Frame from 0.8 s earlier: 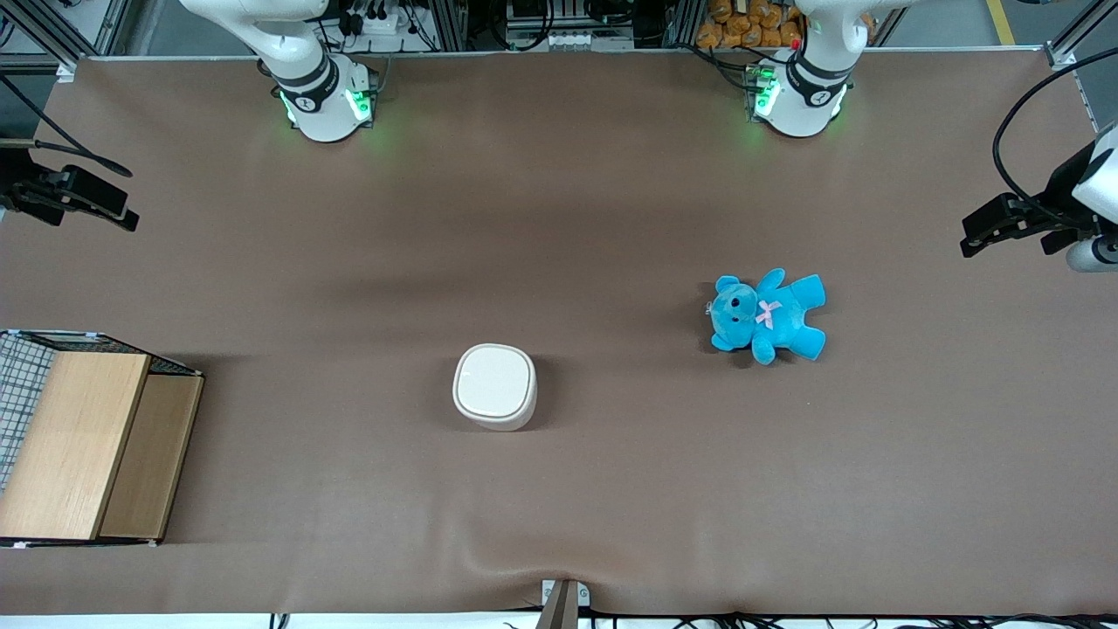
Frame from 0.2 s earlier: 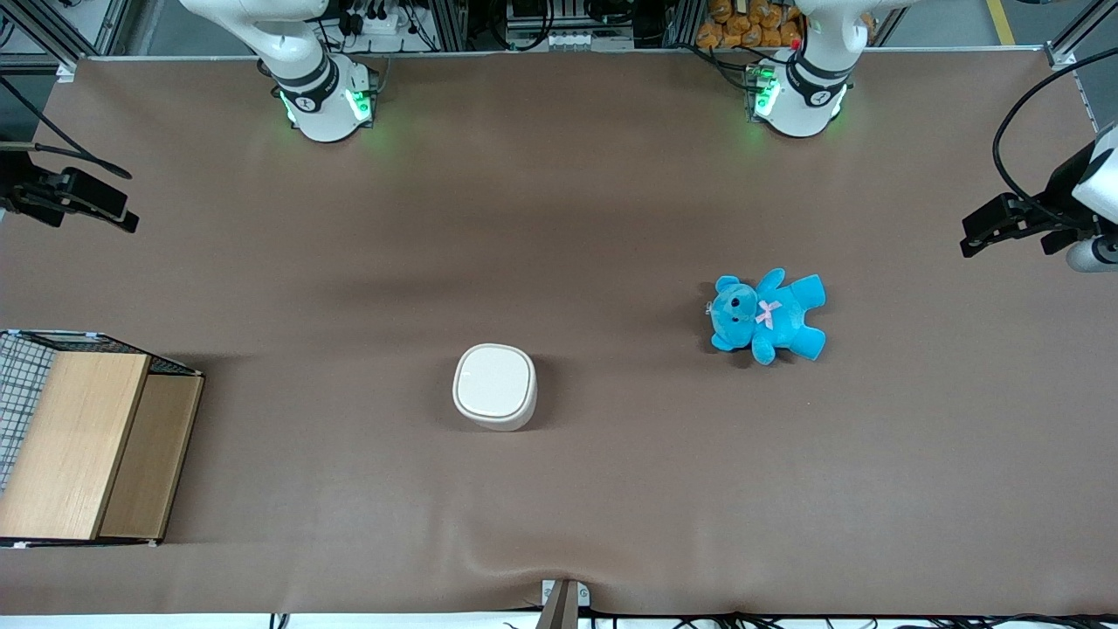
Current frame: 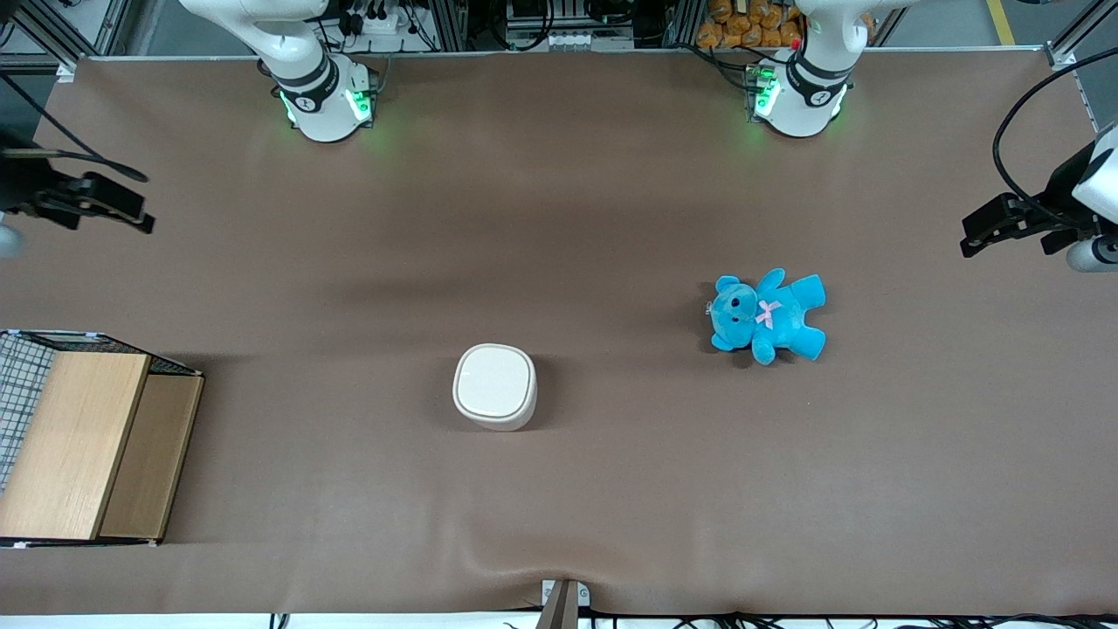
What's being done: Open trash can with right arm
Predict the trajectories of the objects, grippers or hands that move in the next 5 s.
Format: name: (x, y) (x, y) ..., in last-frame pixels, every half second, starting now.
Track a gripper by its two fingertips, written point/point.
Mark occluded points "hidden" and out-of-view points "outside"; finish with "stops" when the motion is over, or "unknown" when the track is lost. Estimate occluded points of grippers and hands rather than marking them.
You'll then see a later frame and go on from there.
gripper: (83, 224)/(151, 227) (172, 254)/(232, 250) (271, 285)/(327, 292) (342, 318)/(366, 324) (417, 360)/(417, 360) (455, 377)/(456, 377) (461, 382)/(462, 382) (465, 382)/(465, 382) (470, 385)/(471, 385) (469, 384)/(470, 384) (480, 373)/(480, 373)

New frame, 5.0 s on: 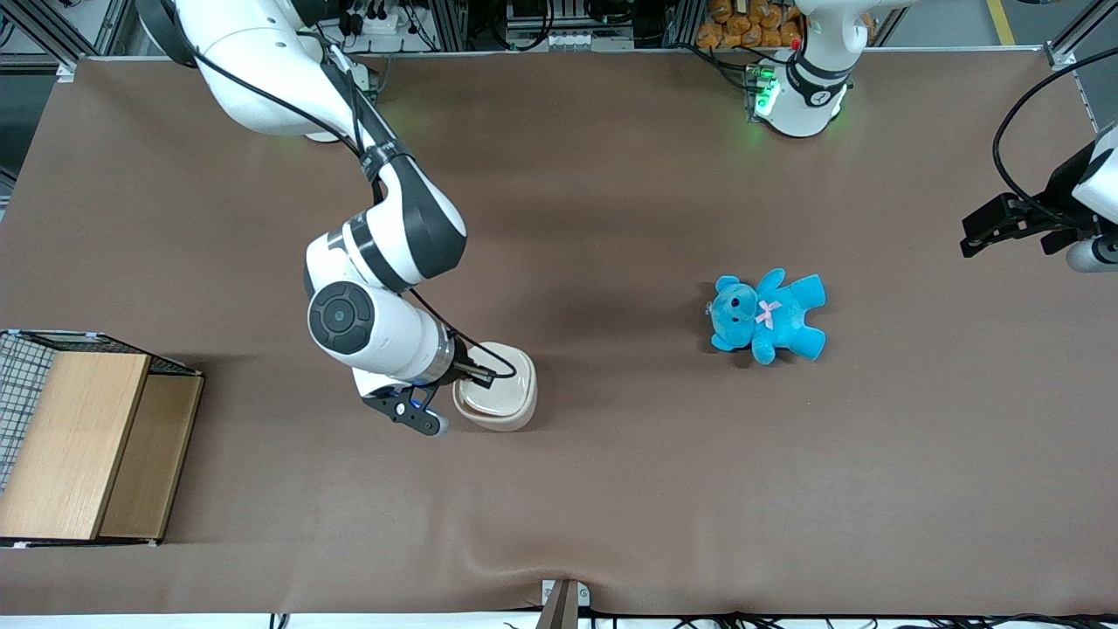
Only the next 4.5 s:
gripper: (478, 373)/(478, 373) (514, 358)/(515, 359) (497, 328)/(527, 352) (371, 295)/(413, 333) (256, 261)/(304, 293) (139, 245)/(202, 260) (92, 213)/(159, 222) (95, 197)/(162, 203) (83, 206)/(151, 213) (62, 216)/(130, 223)

